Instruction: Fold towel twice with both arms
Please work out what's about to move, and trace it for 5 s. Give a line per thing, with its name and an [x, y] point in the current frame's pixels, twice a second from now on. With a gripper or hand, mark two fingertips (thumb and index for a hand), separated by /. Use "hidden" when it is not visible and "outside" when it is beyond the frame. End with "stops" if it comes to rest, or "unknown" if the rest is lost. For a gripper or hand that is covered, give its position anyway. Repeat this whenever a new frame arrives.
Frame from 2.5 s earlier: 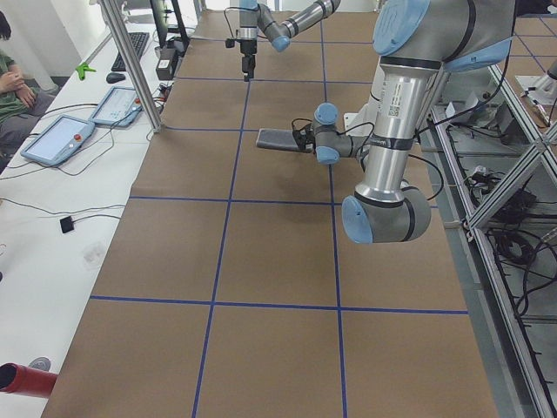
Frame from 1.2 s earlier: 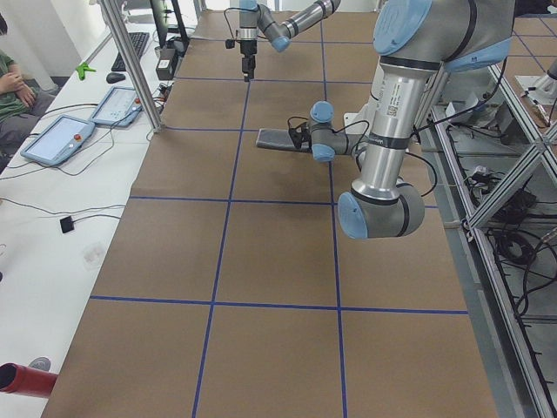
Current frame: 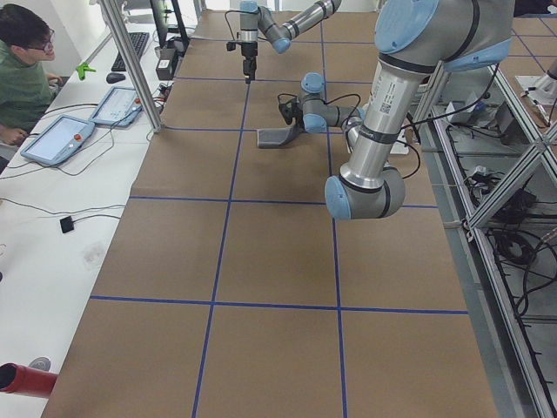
grey and pink towel: [278, 137] [265, 138] [260, 137] [255, 136] [250, 137] [247, 138] stops
hand on the left: [25, 133]/[24, 139] [30, 132]/[28, 138] [21, 96]/[19, 98] [10, 57]/[8, 54] [4, 35]/[3, 30] outside outside outside outside outside outside
hand on the right: [59, 79]/[64, 83] [64, 76]/[70, 77] [52, 56]/[53, 56] [39, 34]/[35, 33] [23, 14]/[16, 12] [11, 3]/[4, 1] outside outside outside outside outside
robot's left gripper: [298, 126]/[298, 125] [277, 129]/[277, 128] [268, 129]/[267, 129] [261, 123]/[260, 122] [248, 124]/[248, 124] [241, 127]/[241, 127] [238, 123]/[238, 122] [237, 125]/[236, 124] [241, 127]/[230, 115] [237, 132]/[224, 117] [234, 134]/[221, 119]

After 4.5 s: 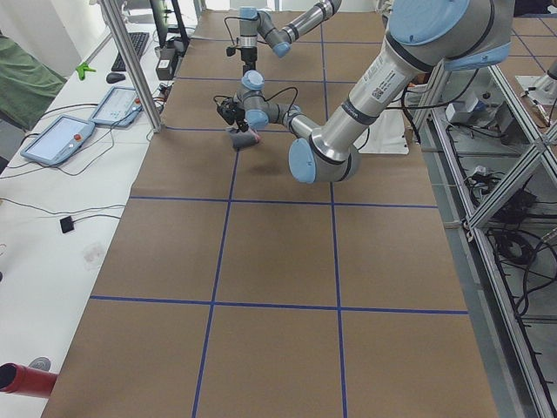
hand on the left: outside outside outside [50, 54]/[56, 60] [48, 64]/[53, 70] [46, 78]/[50, 83] [44, 89]/[48, 92] stops
hand on the right: outside outside [5, 17]/[2, 10] [30, 40]/[27, 41] [40, 64]/[38, 69] [42, 87]/[41, 94] [43, 104]/[43, 112] stops
robot's left gripper: [237, 132]/[224, 117] [234, 134]/[221, 119] [231, 134]/[219, 120] [229, 135]/[217, 121] [224, 135]/[212, 120] [228, 130]/[215, 115] [218, 144]/[206, 127] [208, 191]/[203, 170] [198, 248]/[203, 223] [190, 271]/[200, 244] [198, 278]/[215, 251]
robot's right gripper: [248, 89]/[252, 85] [248, 89]/[252, 85] [249, 89]/[253, 85] [249, 90]/[253, 85] [248, 90]/[252, 85] [248, 90]/[252, 85] [244, 85]/[248, 81] [236, 68]/[239, 62] [237, 42]/[237, 34] [244, 21]/[244, 13] [253, 15]/[253, 7]

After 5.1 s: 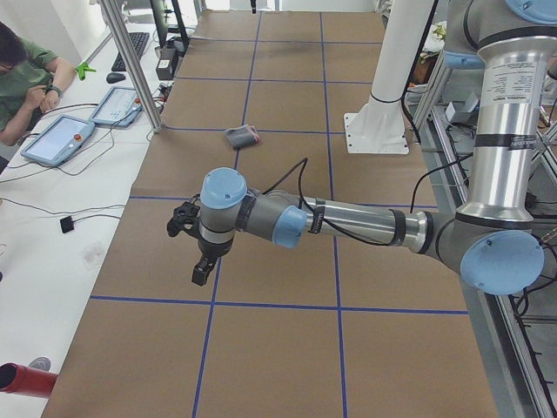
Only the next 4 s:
robot's left gripper: [201, 280]/[218, 253] [226, 306]/[239, 277] [240, 307]/[249, 276] [245, 296]/[252, 266] [244, 292]/[250, 261] [245, 293]/[251, 262] [248, 297]/[253, 266] stops
robot's right gripper: [254, 14]/[254, 6] [263, 10]/[264, 2] [273, 7]/outside [274, 8]/[276, 1] stops

